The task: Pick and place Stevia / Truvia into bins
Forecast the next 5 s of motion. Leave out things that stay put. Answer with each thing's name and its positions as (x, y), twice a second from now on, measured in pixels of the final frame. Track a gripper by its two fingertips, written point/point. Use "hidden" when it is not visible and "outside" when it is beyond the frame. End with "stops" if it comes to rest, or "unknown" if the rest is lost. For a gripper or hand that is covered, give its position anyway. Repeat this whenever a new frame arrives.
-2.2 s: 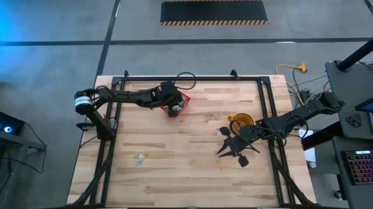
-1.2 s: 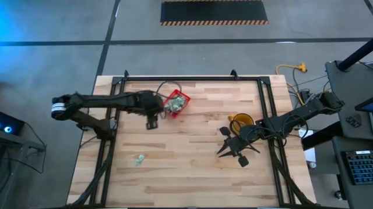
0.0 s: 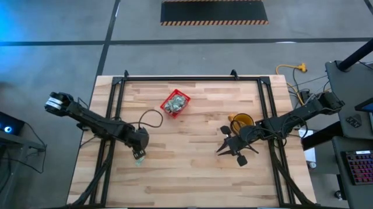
light green sweetener packet: (140, 160) hidden hidden hidden hidden hidden (173, 114) (178, 105) stops
robot's left gripper: (140, 144)/(142, 149) (141, 154)/(143, 160) (139, 158)/(140, 164) (139, 159)/(140, 163) (142, 160)/(142, 160) (161, 142)/(161, 142) (171, 116)/(171, 116) (173, 103)/(173, 104) (173, 103)/(173, 103) (174, 101)/(175, 106) (174, 95)/(176, 100)
robot's right gripper: (218, 155)/(217, 153) (218, 155)/(217, 153) (218, 155)/(217, 153) (218, 155)/(217, 153) (218, 155)/(217, 153) (218, 154)/(217, 152) (218, 154)/(217, 152) (218, 154)/(217, 152) (218, 154)/(217, 152) (217, 154)/(216, 152) (214, 138)/(214, 136)

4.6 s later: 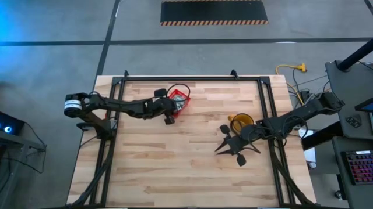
robot's left gripper: (174, 101)/(175, 106) (175, 98)/(177, 103) (164, 101)/(165, 107) (158, 100)/(159, 105) (150, 99)/(152, 104) (145, 101)/(147, 107) (143, 103)/(144, 109) stops
robot's right gripper: (216, 154)/(215, 152) (216, 134)/(215, 132) (225, 124)/(225, 121) (226, 110)/(225, 108) (237, 117)/(237, 115) (242, 119)/(241, 117) (241, 126)/(240, 124) (238, 127)/(237, 125) (237, 127)/(236, 125) (236, 122)/(236, 121) (236, 124)/(236, 122)

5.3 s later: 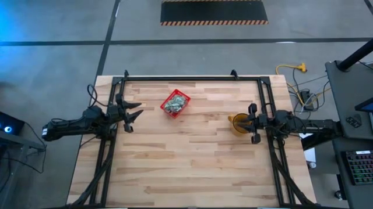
robot's left gripper: (143, 105)/(145, 110) (143, 105)/(145, 109) (147, 113)/(147, 118) (148, 116)/(148, 121) stops

